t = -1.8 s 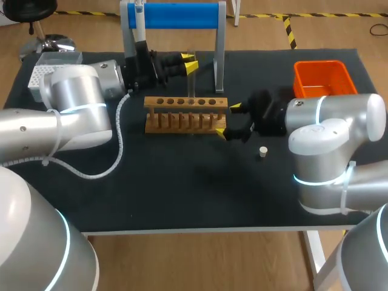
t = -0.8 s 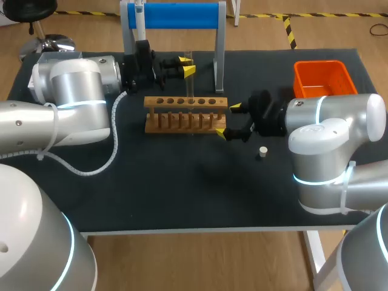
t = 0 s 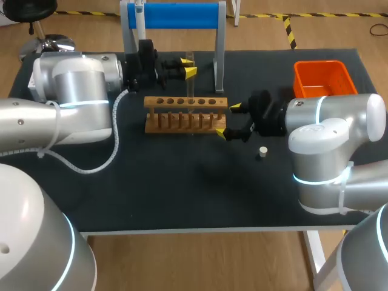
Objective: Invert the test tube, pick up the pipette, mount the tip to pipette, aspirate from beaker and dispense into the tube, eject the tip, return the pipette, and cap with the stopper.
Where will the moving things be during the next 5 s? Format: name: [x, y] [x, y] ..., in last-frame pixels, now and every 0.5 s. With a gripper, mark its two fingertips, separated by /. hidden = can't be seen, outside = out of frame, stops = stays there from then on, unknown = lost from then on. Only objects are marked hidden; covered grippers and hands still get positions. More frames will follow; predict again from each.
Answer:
clear glass test tube: [190, 82] [189, 83] [189, 85] [190, 86] [190, 87] [190, 87] [190, 89] [191, 90] stops
robot's left gripper: [195, 64]/[196, 68] [194, 66]/[196, 70] [193, 69]/[195, 72] [193, 70]/[195, 73] [194, 71]/[196, 75] [194, 71]/[195, 75] [194, 73]/[196, 77] [196, 73]/[198, 77] [196, 75]/[198, 79] [196, 76]/[198, 80] [196, 75]/[199, 83]

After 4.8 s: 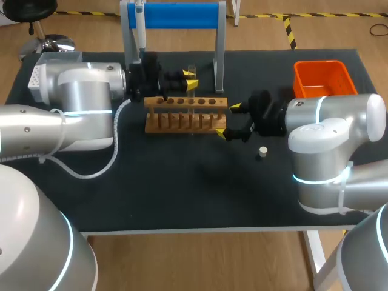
robot's left gripper: [196, 77]/[198, 81] [195, 72]/[201, 88] [188, 71]/[195, 89] [170, 69]/[181, 87] [144, 72]/[157, 89] [137, 72]/[150, 89] [86, 76]/[106, 90] [16, 89]/[44, 98] [20, 78]/[49, 84] [28, 73]/[56, 78] [34, 70]/[62, 74]

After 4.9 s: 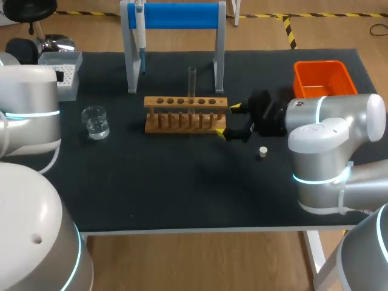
robot's left gripper: [33, 70]/[60, 74] [38, 68]/[64, 72] [39, 68]/[63, 71] [47, 68]/[57, 70] [49, 68]/[59, 69] [49, 67]/[59, 68] [52, 67]/[61, 68] stops

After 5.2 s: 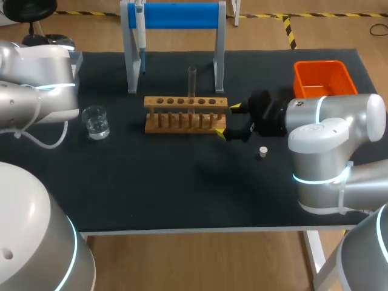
translucent blue pipette tip: hidden hidden hidden hidden hidden hidden [81, 53] [95, 60] [135, 83] [169, 100] [192, 104]
robot's left gripper: [56, 68]/[58, 68] [56, 67]/[58, 67] [55, 65]/[57, 65] [52, 59]/[54, 59] [49, 51]/[51, 51] [80, 40]/[82, 41] [82, 44]/[84, 45] [93, 48]/[95, 50] [135, 73]/[136, 75] [171, 89]/[171, 90] [195, 94]/[196, 96]

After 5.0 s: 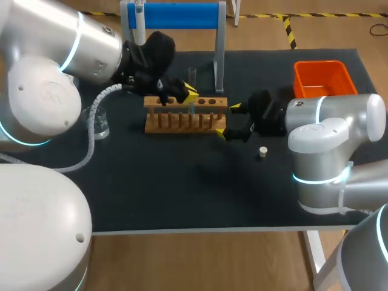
robot's right gripper: [216, 131]/[228, 111] [216, 131]/[228, 111] [224, 130]/[236, 109] [236, 137]/[240, 112] [253, 144]/[251, 115] [240, 136]/[235, 109] [218, 123]/[212, 100] [204, 118]/[199, 97] [196, 116]/[191, 98] [192, 113]/[187, 98] [188, 111]/[185, 100]

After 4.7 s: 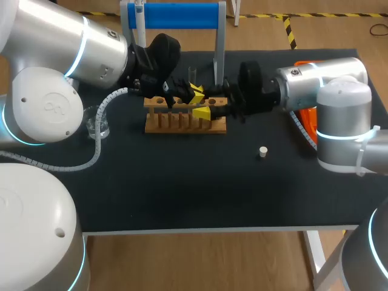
translucent blue pipette tip: [198, 104] [198, 104] [200, 104] [223, 111] [258, 122] [282, 130] [288, 133] [292, 135] stops
robot's left gripper: [202, 95]/[203, 96] [202, 95]/[203, 96] [200, 92]/[204, 98] [196, 84]/[208, 107] [196, 84]/[208, 108] [196, 84]/[208, 108] [196, 84]/[208, 108] [196, 84]/[208, 108] [167, 74]/[184, 93] [129, 53]/[152, 66] [120, 45]/[147, 52]
robot's right gripper: [190, 112]/[186, 99] [188, 110]/[185, 101] [187, 107]/[186, 106] [204, 113]/[204, 111] [246, 125]/[245, 123] [277, 135]/[276, 134] [282, 139]/[282, 137] stops

